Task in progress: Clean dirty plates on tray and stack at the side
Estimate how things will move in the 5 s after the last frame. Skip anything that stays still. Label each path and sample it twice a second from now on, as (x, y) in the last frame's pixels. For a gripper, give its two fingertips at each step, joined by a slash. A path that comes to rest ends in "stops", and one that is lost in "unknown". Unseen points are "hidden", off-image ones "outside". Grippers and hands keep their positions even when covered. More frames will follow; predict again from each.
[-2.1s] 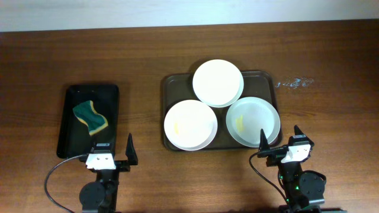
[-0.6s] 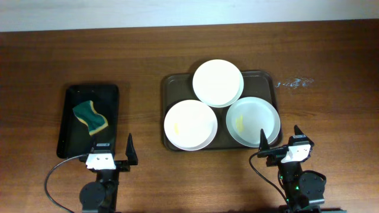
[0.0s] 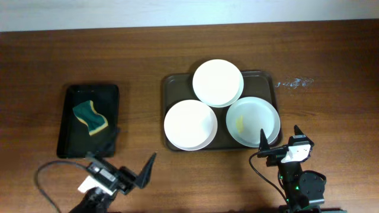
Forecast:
robot's left gripper: (126, 131)/(158, 154) (74, 104)/(115, 103) (64, 120)/(86, 102) (81, 128)/(101, 110) (80, 128)/(101, 110) (85, 129)/(104, 111) (85, 129)/(105, 111) (85, 129)/(105, 111) (85, 129)/(105, 111) (85, 129)/(105, 111) (95, 118)/(97, 116)

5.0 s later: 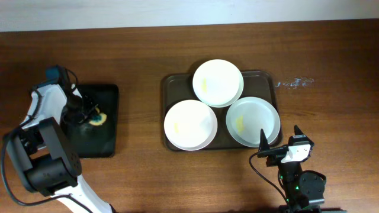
green and yellow sponge: (95, 115) (92, 116) (91, 116) (90, 115) (88, 113) (109, 119) (152, 122) (195, 126) (198, 126) (193, 125) (193, 125)
robot's left gripper: (95, 118)/(97, 116) (84, 115)/(89, 110) (92, 119)/(92, 118) (89, 114)/(89, 114) (80, 100)/(80, 100) (77, 99)/(77, 99) (81, 96)/(81, 96) (196, 110)/(196, 110) (184, 123)/(204, 119) (185, 119)/(198, 119) (181, 121)/(195, 120)
robot's right gripper: (263, 130)/(294, 126) (263, 130)/(294, 126) (263, 130)/(294, 126) (263, 130)/(294, 126) (263, 130)/(294, 126) (263, 130)/(294, 126) (263, 130)/(294, 126) (263, 130)/(294, 126) (263, 130)/(294, 126) (263, 130)/(294, 126) (270, 142)/(303, 122)

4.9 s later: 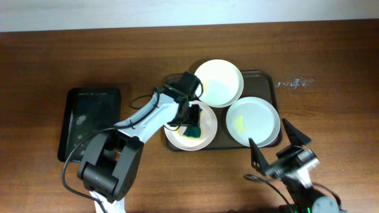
green and yellow sponge: (193, 125) (193, 125) (193, 125) (192, 125) (193, 126) (185, 127) (184, 119) (159, 123) (104, 118) (93, 117) (94, 118)
pale pink plate: (191, 125) (191, 125) (191, 125) (191, 125) (191, 125) (191, 124) (189, 124) (190, 113) (192, 94) (229, 89) (276, 87)
robot's left gripper: (182, 122)/(196, 121) (181, 122)/(196, 120) (186, 122)/(194, 122) (186, 122)/(194, 121) (187, 123)/(194, 121) (180, 124)/(180, 124) (183, 112)/(183, 112) (163, 117)/(163, 117) (92, 115)/(92, 115) (89, 118)/(89, 118) (89, 118)/(89, 118)
robot's right gripper: (253, 138)/(284, 120) (278, 122)/(311, 121) (226, 118)/(236, 119) (213, 118)/(222, 118) (215, 121)/(218, 121) (215, 123)/(215, 123) (214, 124)/(214, 124) (214, 124)/(214, 124) (220, 89)/(220, 89) (212, 84)/(212, 84) (329, 86)/(330, 86)

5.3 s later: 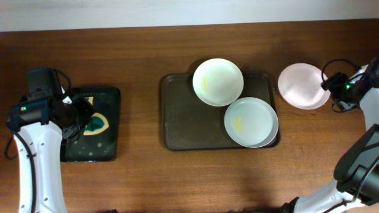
green and yellow sponge: (94, 118) (94, 118) (110, 113) (152, 107) (174, 116) (189, 121) (142, 105) (124, 115) (109, 123) stops
cream plate: (218, 82) (207, 91) (195, 102) (188, 111) (187, 112) (187, 112) (201, 101) (237, 88) (300, 72) (319, 76) (304, 85)
robot's left gripper: (89, 118)/(89, 118) (89, 118)/(89, 118) (89, 118)/(89, 118) (169, 96)/(169, 96) (166, 113)/(166, 113) (186, 117)/(186, 117) (137, 99)/(137, 99) (103, 117)/(103, 117) stops
robot's right gripper: (321, 83)/(333, 96) (236, 82)/(251, 82) (211, 108)/(213, 108) (210, 112)/(213, 112) (210, 112)/(211, 112) (211, 112)/(211, 112) (226, 97)/(226, 97) (204, 86)/(204, 86) (310, 77)/(310, 77) (334, 87)/(335, 87) (301, 87)/(314, 97)

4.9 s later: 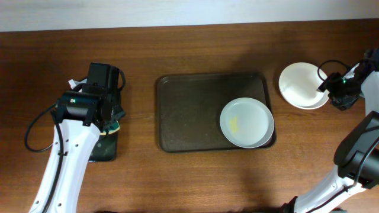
green and yellow sponge: (109, 123) (110, 123) (111, 122) (125, 111) (164, 114) (187, 125) (188, 124) (162, 114) (124, 108) (95, 122) (94, 124)
light blue plate: (247, 122) (247, 122) (231, 124) (218, 123) (205, 124) (194, 125) (192, 125) (191, 125) (191, 125) (191, 125) (211, 105)
robot's left gripper: (103, 117)/(103, 117) (105, 117)/(105, 117) (105, 118)/(105, 118) (113, 114)/(113, 114) (181, 108)/(181, 108) (188, 123)/(188, 123) (181, 115)/(181, 115) (168, 122)/(168, 122) (118, 99)/(118, 99) (85, 124)/(98, 112) (70, 122)/(94, 98)
robot's right gripper: (316, 89)/(329, 101) (250, 106)/(265, 104) (231, 114)/(246, 114) (241, 124)/(245, 124) (225, 122)/(226, 123) (218, 124)/(219, 124) (217, 125)/(217, 125) (216, 125)/(217, 125) (216, 125)/(216, 125) (216, 125)/(217, 125) (232, 100)/(232, 100)

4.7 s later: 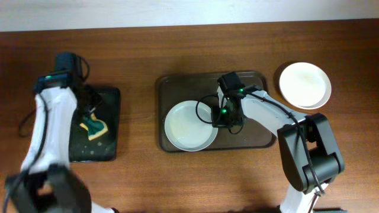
light blue plate: (191, 125) (224, 91) (225, 86) (267, 84) (318, 76) (306, 85) stops
robot's left gripper: (84, 119)/(97, 107) (70, 123)/(94, 98) stops
robot's right gripper: (216, 124)/(216, 124) (251, 86)/(251, 86) (219, 72)/(219, 71) (300, 87)/(300, 87) (336, 93)/(339, 96) (328, 89)/(352, 107) (294, 131)/(316, 151) (290, 141)/(312, 160) (255, 133)/(285, 123) (265, 129)/(294, 126) (265, 129)/(295, 126)

